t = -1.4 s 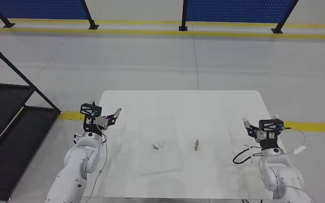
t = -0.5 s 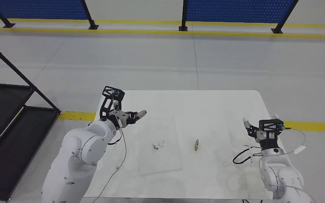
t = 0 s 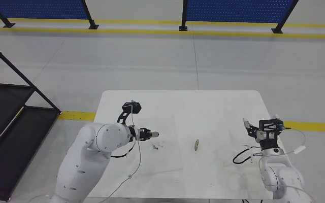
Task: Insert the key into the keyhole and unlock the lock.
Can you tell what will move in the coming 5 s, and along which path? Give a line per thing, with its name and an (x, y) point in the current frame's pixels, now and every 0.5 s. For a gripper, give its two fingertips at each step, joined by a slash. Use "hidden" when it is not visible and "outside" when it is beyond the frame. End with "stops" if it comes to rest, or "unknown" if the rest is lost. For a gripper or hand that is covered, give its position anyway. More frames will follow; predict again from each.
small silver key: (155, 147) hidden hidden hidden hidden hidden (153, 144) (144, 138) (134, 135) stops
robot's left gripper: (133, 131)/(160, 134) (134, 144)/(160, 144) (140, 146)/(161, 146) (149, 147)/(161, 147) (153, 148)/(160, 148) (155, 147)/(156, 147) (154, 144)/(154, 144) (142, 137)/(142, 137) (133, 135)/(133, 135) stops
robot's right gripper: (242, 119)/(277, 117) (242, 119)/(277, 117) (242, 119)/(277, 117) (242, 119)/(277, 117) (242, 119)/(277, 117) (242, 119)/(277, 117) (242, 119)/(277, 117) (242, 119)/(277, 117) (242, 119)/(277, 117) (223, 128)/(253, 124) (203, 133)/(229, 131)

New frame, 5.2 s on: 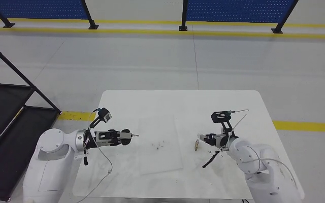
brass padlock: (197, 145) (197, 145) (197, 145) (197, 145) (197, 145) (197, 145) (197, 145) (196, 144) (196, 140) stops
robot's right gripper: (197, 136)/(223, 134) (190, 142)/(217, 135) (189, 142)/(215, 135) (184, 145)/(210, 137) (184, 150)/(209, 142) (186, 151)/(203, 145) (187, 149)/(199, 145) (194, 145)/(194, 145) (191, 139)/(192, 139) (191, 136)/(191, 136) (191, 136)/(191, 136)

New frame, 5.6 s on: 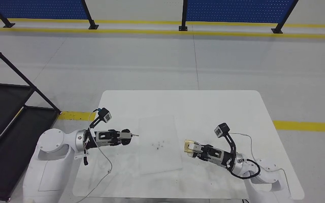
small silver key: (134, 135) (149, 139) (164, 142) (172, 146) (176, 147) (179, 146) (177, 145) (172, 144) (168, 144) (165, 143) (165, 142)
robot's left gripper: (133, 135)/(133, 135) (151, 142)/(151, 142) (167, 142)/(167, 141) (172, 148)/(172, 148) (175, 147)/(175, 147) (178, 146)/(178, 146) (179, 146)/(179, 146) (171, 144)/(171, 144) (170, 143)/(170, 143) (164, 144)/(164, 145) (165, 142)/(165, 142)

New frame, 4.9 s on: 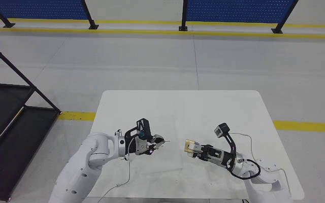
small silver key: (165, 142) (164, 137) (163, 128) (164, 126) (167, 134) (170, 146) (168, 148) (166, 153) (167, 153) (169, 151) (170, 150)
brass padlock: (192, 147) (192, 147) (192, 147) (192, 147) (192, 147) (192, 147) (191, 148) (186, 153) (183, 152) stops
robot's left gripper: (165, 142)/(165, 142) (165, 138)/(165, 138) (163, 128)/(163, 129) (163, 124)/(163, 125) (172, 136)/(172, 136) (169, 146)/(169, 146) (167, 147)/(167, 147) (165, 154)/(165, 154) (166, 153)/(166, 153) (168, 151)/(168, 151) (169, 151)/(169, 151)
robot's right gripper: (188, 147)/(188, 147) (188, 147)/(188, 147) (188, 147)/(188, 147) (188, 147)/(188, 147) (188, 147)/(188, 147) (188, 147)/(188, 147) (188, 147)/(188, 147) (182, 154)/(182, 154) (179, 153)/(179, 153) stops

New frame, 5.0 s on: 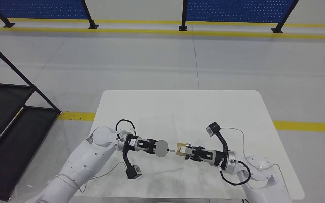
small silver key: (170, 150) (170, 151) (170, 150) (170, 149) (171, 148) (171, 146) (171, 145) (171, 145) (172, 145) stops
robot's left gripper: (169, 151)/(169, 151) (169, 151)/(169, 151) (169, 150)/(169, 150) (170, 150)/(170, 150) (170, 148)/(170, 148) (171, 144)/(171, 144) (171, 143)/(171, 143) (171, 142)/(171, 142) (171, 143)/(171, 143) stops

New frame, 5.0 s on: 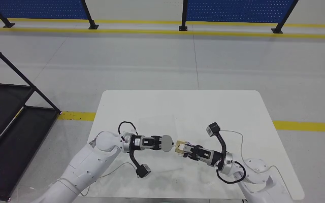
robot's left gripper: (174, 144)/(174, 144) (175, 147)/(175, 147) (175, 147)/(175, 147) (168, 142)/(172, 147) (158, 126)/(166, 152) (155, 105)/(163, 143) (155, 115)/(162, 142) (163, 120)/(167, 139) (162, 148)/(167, 150) (167, 149)/(167, 151) (171, 149)/(171, 150)

